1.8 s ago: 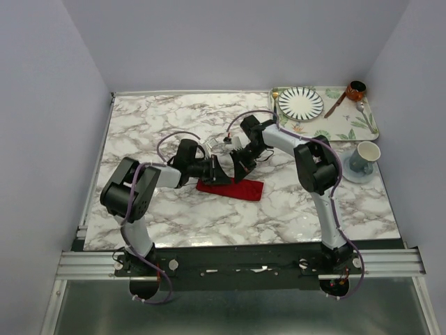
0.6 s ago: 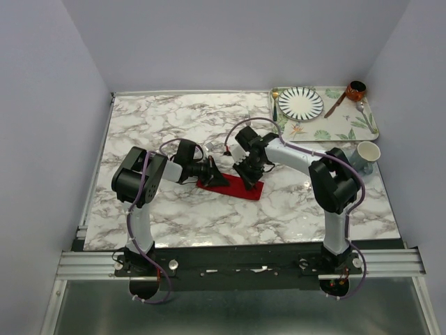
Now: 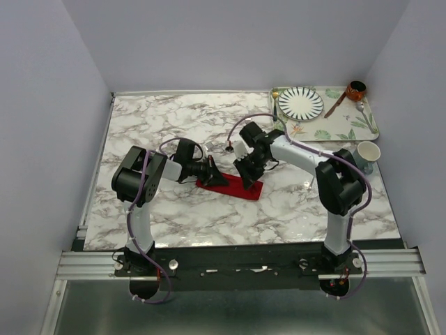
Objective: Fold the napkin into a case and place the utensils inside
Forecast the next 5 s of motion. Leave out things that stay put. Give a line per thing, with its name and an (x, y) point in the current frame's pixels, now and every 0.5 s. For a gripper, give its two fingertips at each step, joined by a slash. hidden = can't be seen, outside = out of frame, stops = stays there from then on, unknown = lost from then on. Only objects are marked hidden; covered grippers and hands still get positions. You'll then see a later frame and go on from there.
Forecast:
red cloth napkin: (230, 186) (229, 186) (229, 186) (229, 186) (229, 186) (228, 187) (231, 178) (239, 170) (226, 181) (223, 190) (222, 192)
robot's left gripper: (228, 183)/(228, 183) (227, 183)/(227, 183) (227, 183)/(227, 183) (227, 183)/(227, 183) (226, 183)/(226, 183) (226, 183)/(226, 183) (203, 164)/(206, 163) (182, 162)/(186, 161) (176, 169)/(180, 168) (171, 173)/(176, 173) (177, 171)/(180, 174)
robot's right gripper: (245, 188)/(246, 188) (252, 184)/(252, 184) (250, 193)/(250, 193) (237, 166)/(243, 162) (236, 181)/(241, 177) (238, 184)/(238, 183) (241, 175)/(241, 175) (239, 167)/(239, 167) (232, 188)/(232, 188) (230, 210)/(230, 199) (227, 194)/(232, 180)

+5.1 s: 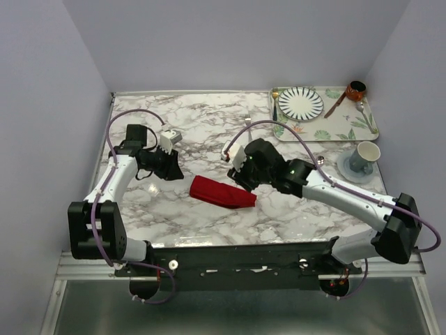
red cloth napkin: (222, 192) (223, 195) (226, 201) (228, 202) (230, 202) (231, 202) (240, 189) (238, 190) stops
robot's left gripper: (180, 173)/(183, 176) (188, 178)/(190, 180) (201, 187)/(203, 188) (204, 195)/(204, 195) (200, 174)/(202, 176) (193, 204)/(195, 207) (216, 169)/(220, 173) (207, 171)/(211, 173) (190, 162)/(195, 163) (187, 142)/(193, 143) (176, 141)/(182, 142)
robot's right gripper: (235, 183)/(241, 173) (245, 210)/(248, 204) (246, 213)/(248, 207) (249, 218)/(252, 213) (248, 206)/(257, 196) (265, 198)/(274, 187) (271, 208)/(281, 196) (257, 218)/(265, 207) (244, 216)/(251, 205) (298, 160)/(315, 156) (277, 117)/(292, 115)

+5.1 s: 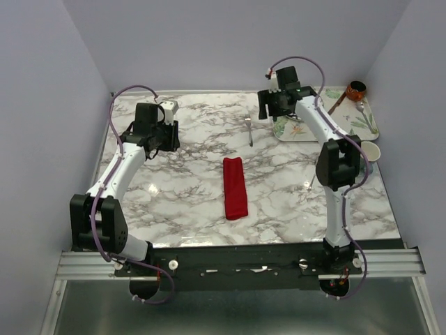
silver fork: (249, 130) (250, 131) (253, 135) (252, 139) (245, 142) (242, 144) (240, 151) (234, 160) (224, 168) (225, 170) (228, 172)
robot's left gripper: (173, 143)/(179, 144) (168, 149)/(174, 150) (164, 149)/(171, 150) (170, 138)/(177, 138) (197, 121)/(206, 120) (224, 130)/(230, 129) (231, 130)/(231, 130) (226, 144)/(226, 144) (224, 148)/(224, 148) (225, 152)/(225, 152) (230, 152)/(230, 152)
robot's right gripper: (261, 118)/(276, 115) (246, 128)/(257, 124) (248, 132)/(251, 130) (258, 131)/(258, 131) (246, 138)/(246, 138) (241, 143)/(241, 143) (241, 147)/(241, 147) (245, 160)/(258, 149) (253, 171)/(265, 161) stops

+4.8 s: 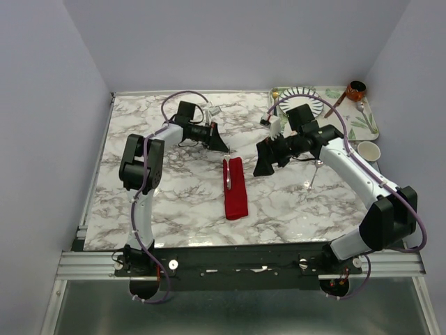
silver fork: (228, 170) (229, 177) (231, 183) (231, 184) (231, 187) (230, 190) (230, 189) stops
robot's left gripper: (229, 150)/(229, 150) (230, 157)/(230, 157) (230, 165)/(230, 165) (231, 165)/(231, 165) (229, 169)/(229, 169) (230, 176)/(230, 176) (228, 171)/(230, 173) (224, 159)/(226, 163) (223, 155)/(224, 157) (227, 156)/(228, 157) (230, 164)/(230, 164)
robot's right gripper: (254, 174)/(266, 163) (256, 174)/(268, 163) (257, 175)/(269, 165) (258, 177)/(270, 167) (258, 177)/(270, 167) (258, 177)/(270, 167) (258, 177)/(270, 166) (263, 171)/(277, 161) (267, 171)/(278, 162) (283, 170)/(296, 166) (297, 166)/(312, 166)

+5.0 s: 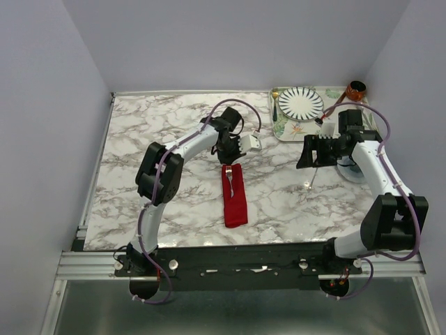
robot's left gripper: (230, 164)/(230, 164) (231, 166)/(231, 167) (230, 172)/(230, 173) (233, 170)/(233, 171) (230, 168)/(230, 169) (226, 178)/(226, 178) (224, 177)/(224, 177) (224, 181)/(225, 181) stops
robot's right gripper: (297, 166)/(312, 166) (298, 167)/(313, 167) (297, 167)/(313, 167) (297, 167)/(312, 167) (297, 167)/(311, 167) (297, 169)/(311, 169) (296, 174)/(311, 175) stops

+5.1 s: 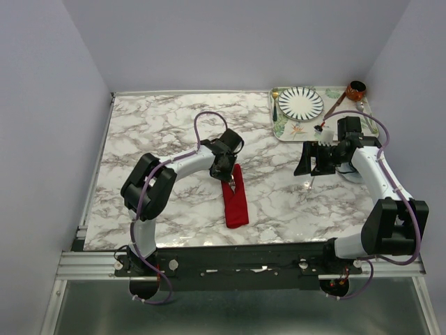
robot's left gripper: (224, 180)/(227, 181) (223, 178)/(226, 179) (218, 173)/(226, 175) (214, 178)/(224, 180) (215, 178)/(225, 180) (216, 176)/(226, 178) (218, 174)/(228, 176) (218, 174)/(228, 176) (217, 172)/(227, 175) (206, 139)/(217, 141) (186, 133)/(197, 134)
robot's right gripper: (295, 173)/(311, 174) (295, 174)/(311, 175) (295, 174)/(311, 175) (295, 174)/(311, 175) (295, 174)/(311, 175) (295, 174)/(311, 175) (295, 174)/(311, 175) (295, 174)/(311, 175) (296, 174)/(312, 175) (315, 168)/(327, 170) (318, 169)/(320, 169)

